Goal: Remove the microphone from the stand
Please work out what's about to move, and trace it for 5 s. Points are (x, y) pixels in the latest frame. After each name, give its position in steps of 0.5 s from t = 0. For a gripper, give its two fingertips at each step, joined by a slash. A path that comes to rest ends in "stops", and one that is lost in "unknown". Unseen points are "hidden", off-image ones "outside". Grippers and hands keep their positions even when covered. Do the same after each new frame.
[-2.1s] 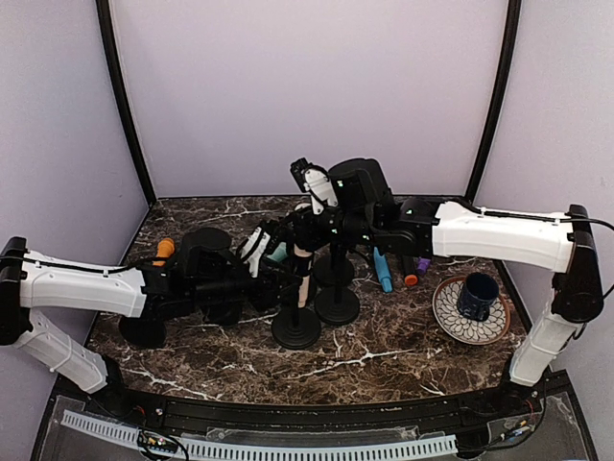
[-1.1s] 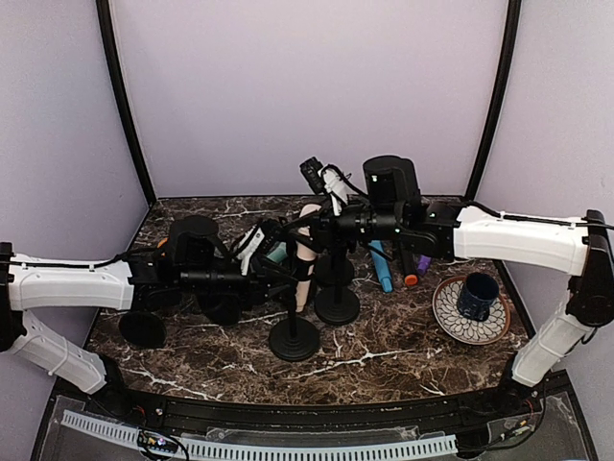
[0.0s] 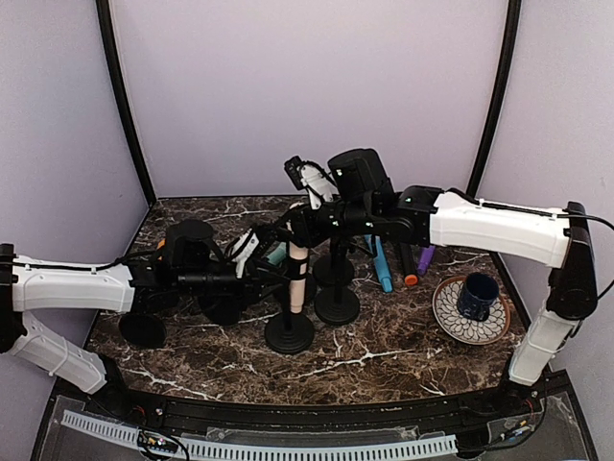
beige microphone: (298, 254) (302, 253) (305, 252) (306, 247) (307, 245) (310, 243) (312, 240) (314, 237) (318, 231) (322, 225) (326, 218)
left gripper: (290, 278)/(287, 284) (292, 278)/(289, 285) (294, 279)/(292, 285) (296, 276)/(293, 283) (297, 276)/(294, 283) (299, 276)/(296, 282) (300, 275)/(297, 281) (302, 274)/(299, 281) stops
right gripper: (279, 229)/(289, 218) (282, 227)/(292, 217) (285, 225)/(294, 215) (283, 219)/(292, 209) (283, 218)/(292, 208) (287, 215)/(297, 206) (290, 212)/(299, 203) (292, 209)/(302, 200) (297, 201)/(306, 194) (302, 193)/(310, 186) (308, 184)/(315, 178)

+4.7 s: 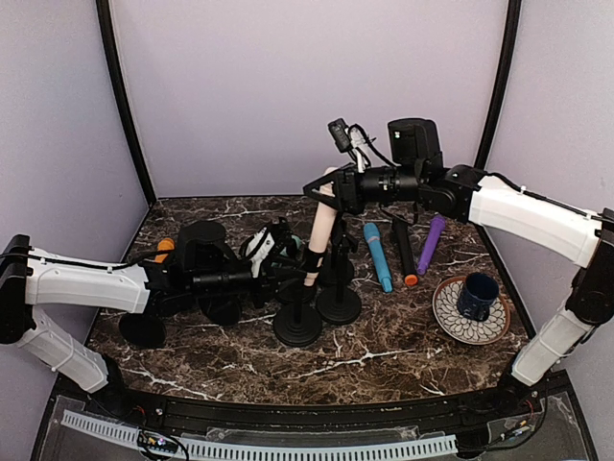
beige microphone: (323, 223) (329, 213) (357, 160) (419, 160) (422, 229) (406, 236) (392, 238) (386, 242) (383, 251) (382, 255) (382, 255)
blue microphone: (377, 255) (377, 255) (377, 255) (377, 255) (377, 255) (377, 255) (375, 256) (369, 256) (363, 258) stops
left gripper: (305, 272)/(302, 279) (307, 274)/(304, 281) (307, 277)/(304, 285) (299, 268)/(296, 276) (258, 210)/(254, 216) (246, 230)/(243, 235) (242, 235)/(239, 241) (241, 236)/(238, 242) (244, 242)/(240, 247) (251, 257)/(245, 266) (259, 272)/(250, 285)
right gripper: (303, 191)/(311, 184) (312, 178)/(318, 173) (348, 123)/(355, 118) (413, 126)/(421, 120) (411, 194)/(418, 187) (394, 206)/(406, 201) (379, 208)/(394, 205) (371, 212)/(388, 211) (367, 226)/(386, 225) (364, 214)/(374, 208) (366, 198)/(369, 187)

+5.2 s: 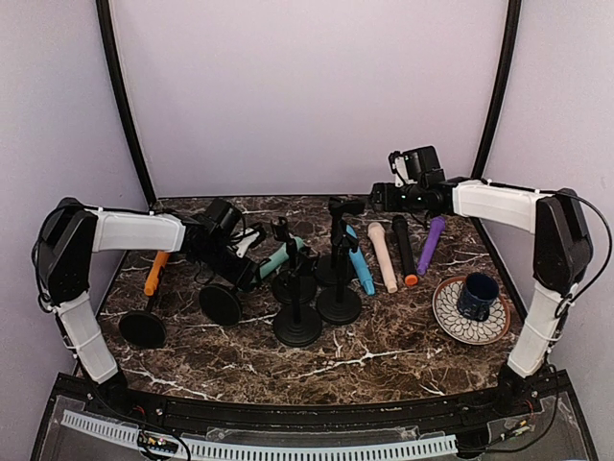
mint green microphone: (273, 261) (271, 258) (259, 235) (246, 214) (253, 246) (246, 245) (234, 236) (239, 217) (254, 198) stops
black microphone stand: (229, 297) (229, 295) (228, 277) (225, 260) (220, 296) (219, 296) (221, 296) (225, 281) (242, 266) (234, 262) (230, 263)
left gripper: (261, 277)/(251, 290) (254, 277)/(244, 289) (242, 261)/(233, 273) (228, 241)/(221, 251) (224, 239)/(223, 246) (213, 242)/(212, 248) (199, 242)/(198, 249) (195, 225)/(195, 232) (201, 206)/(202, 214) (196, 190)/(198, 198) (194, 189)/(197, 197)
right gripper: (370, 201)/(373, 189) (373, 197)/(377, 186) (375, 180)/(380, 172) (375, 159)/(381, 155) (362, 160)/(366, 155) (356, 164)/(361, 159) (347, 162)/(352, 157) (327, 168)/(331, 162) (306, 168)/(310, 162) (287, 177)/(292, 172) (278, 176)/(283, 170)

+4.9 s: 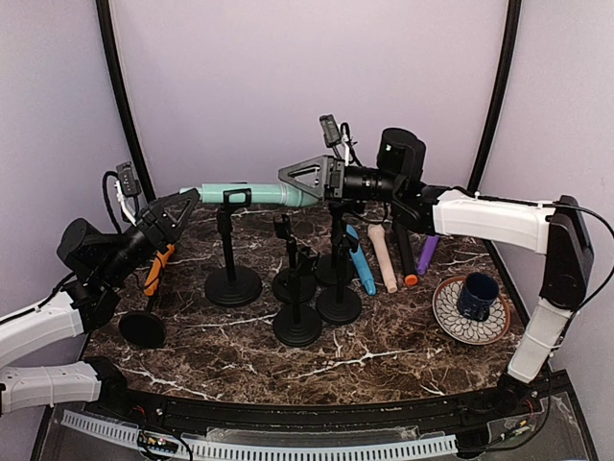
mint green microphone: (254, 194) (249, 191) (252, 194) (255, 209) (255, 224) (250, 224) (245, 225) (239, 220) (241, 218) (243, 220) (247, 224)
black microphone stand: (230, 263) (228, 260) (234, 264) (243, 279) (250, 291) (251, 287) (252, 283) (246, 278) (244, 279) stops
left gripper: (195, 189)/(198, 197) (192, 186)/(195, 194) (192, 193)/(195, 201) (193, 215)/(195, 223) (196, 240)/(199, 248) (204, 250)/(208, 257) (211, 260)/(217, 267) (224, 267)/(228, 278) (238, 263)/(239, 275) (241, 262)/(242, 274) (244, 271)/(242, 282)
right gripper: (278, 175)/(283, 169) (277, 183)/(283, 178) (280, 187)/(286, 181) (280, 200)/(286, 194) (275, 213)/(281, 206) (264, 215)/(270, 206) (253, 217)/(260, 206) (246, 212)/(253, 202) (244, 212)/(251, 202) (246, 214)/(253, 204) (243, 204)/(251, 194)

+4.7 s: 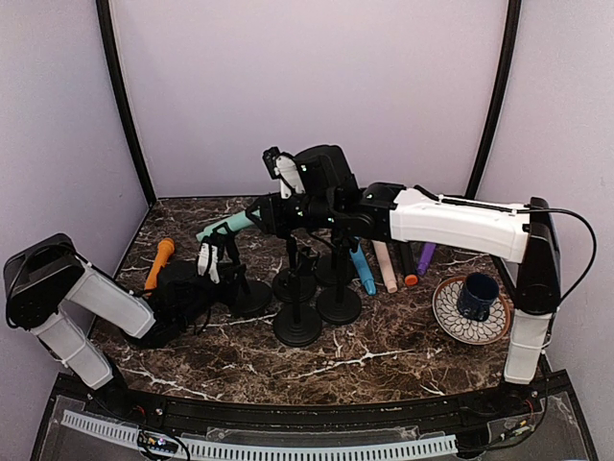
mint green microphone: (242, 220) (251, 228) (252, 231) (236, 221) (225, 215) (225, 223) (228, 228) (230, 225) (230, 220) (234, 222) (236, 221)
black microphone stand: (244, 279) (241, 287) (239, 293) (238, 293) (238, 292) (237, 298) (237, 303) (241, 301) (247, 296) stops
left gripper: (243, 266)/(243, 278) (245, 275)/(242, 286) (245, 282)/(241, 292) (241, 279)/(239, 289) (239, 277)/(239, 287) (241, 283)/(239, 293) (244, 288)/(240, 298) (248, 286)/(245, 295) (253, 281)/(252, 290) stops
right gripper: (246, 213)/(252, 204) (241, 195)/(249, 186) (233, 181)/(241, 173) (228, 187)/(237, 178) (220, 199)/(231, 190) (209, 204)/(221, 195) (210, 201)/(221, 193) (214, 206)/(224, 197) (216, 209)/(225, 201) (214, 195)/(225, 188) (216, 195)/(226, 188)

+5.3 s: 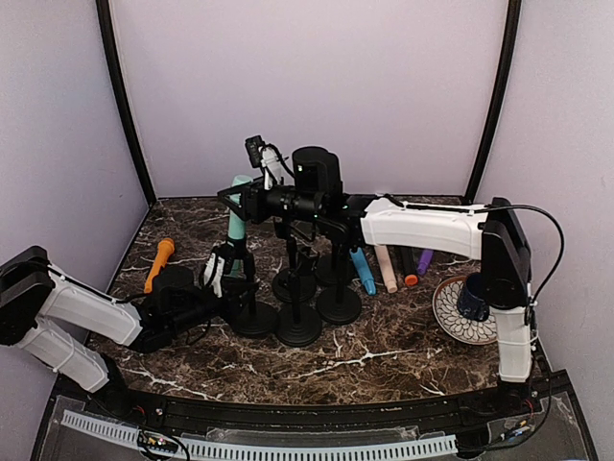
mint green microphone: (238, 221) (242, 219) (246, 218) (251, 217) (252, 217) (253, 215) (255, 214) (255, 214) (257, 211) (260, 209) (263, 206)
right gripper: (217, 196)/(227, 189) (220, 197)/(230, 189) (225, 195)/(236, 186) (232, 192)/(242, 185) (235, 190)/(245, 183) (237, 191)/(247, 183) (240, 189)/(249, 182) (241, 188)/(251, 180) (243, 187)/(253, 179) (247, 184)/(257, 176) (252, 182)/(261, 174)

